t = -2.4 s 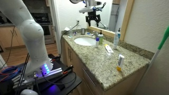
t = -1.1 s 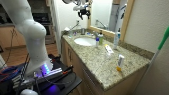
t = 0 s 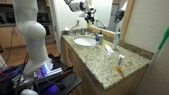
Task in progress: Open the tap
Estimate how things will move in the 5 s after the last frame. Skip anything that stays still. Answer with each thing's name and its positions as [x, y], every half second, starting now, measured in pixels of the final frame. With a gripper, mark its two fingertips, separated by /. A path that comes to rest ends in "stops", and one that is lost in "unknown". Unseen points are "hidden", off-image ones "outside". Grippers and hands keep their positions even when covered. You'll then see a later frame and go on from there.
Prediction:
gripper: [93, 24]/[88, 23] [94, 27]/[90, 26] [96, 29]/[92, 28] [95, 30]/[91, 28] [96, 33]/[92, 31] [96, 33]/[93, 31] [95, 32]/[94, 32] [96, 31]/[95, 30] [97, 24]/[95, 24] [96, 28]/[93, 27] [96, 31]/[92, 29]

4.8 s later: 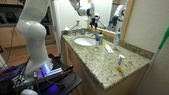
gripper: [96, 29]/[92, 28] [96, 31]/[92, 29] [96, 32]/[92, 30] [97, 32]/[94, 31] [96, 32]/[96, 31] [96, 31]/[96, 31] [97, 26]/[97, 26] [95, 28]/[93, 26] [95, 30]/[92, 28] [96, 32]/[93, 30] [96, 32]/[93, 30]

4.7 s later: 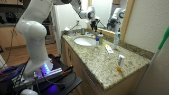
gripper: [96, 32]/[93, 30] [96, 33]/[94, 31] [96, 32]/[94, 31] [96, 32]/[95, 31] [96, 31]/[96, 30] [98, 27]/[97, 26] [97, 22]/[95, 21] [90, 18]/[87, 14] [89, 20]/[87, 16] [89, 24]/[88, 20] [87, 25]/[87, 20]

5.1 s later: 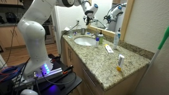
blue and white toothbrush: [82, 30] [82, 30] hidden hidden hidden hidden hidden hidden [81, 27] [79, 23] [77, 21]
gripper: [86, 25]/[87, 21] [85, 26]/[86, 23] [80, 29]/[83, 25] [79, 29]/[82, 26] [80, 30]/[83, 27] [80, 29]/[82, 27] [81, 29]/[81, 28] [81, 28]/[81, 28] [81, 24]/[82, 23] [79, 20]/[79, 20] [75, 20]/[75, 20]

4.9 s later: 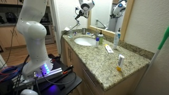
blue and white toothbrush: [77, 21] [75, 24] [78, 29] [83, 37] [85, 40] [88, 44] [91, 48] [92, 51] stops
white bottle with purple cap: [97, 42] [97, 42] [97, 42] [97, 42] [97, 42] [97, 43] [96, 43] [91, 43] [84, 43] hidden hidden
gripper: [76, 20]/[76, 19] [73, 22]/[73, 22] [76, 28]/[76, 28] [82, 36]/[82, 36] [84, 39]/[84, 40] [89, 48]/[90, 49] [91, 48]/[94, 48] [89, 41]/[94, 39] [85, 39]/[90, 37] [87, 47]/[93, 45] [86, 48]/[93, 47]

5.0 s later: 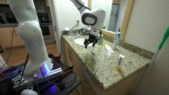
blue and white toothbrush: [92, 51] [92, 51] [92, 51] [92, 51] [92, 50] [91, 50] [86, 41] [78, 32] [81, 35] [85, 36] [86, 37]
gripper: [86, 48]/[93, 47] [87, 50]/[94, 49] [88, 52]/[95, 51] [89, 54]/[95, 53] [92, 54]/[94, 53] [92, 53]/[93, 53] [87, 45]/[88, 45] [79, 35]/[79, 35] [82, 39]/[82, 39] [86, 39]/[86, 39] [87, 41]/[87, 41]

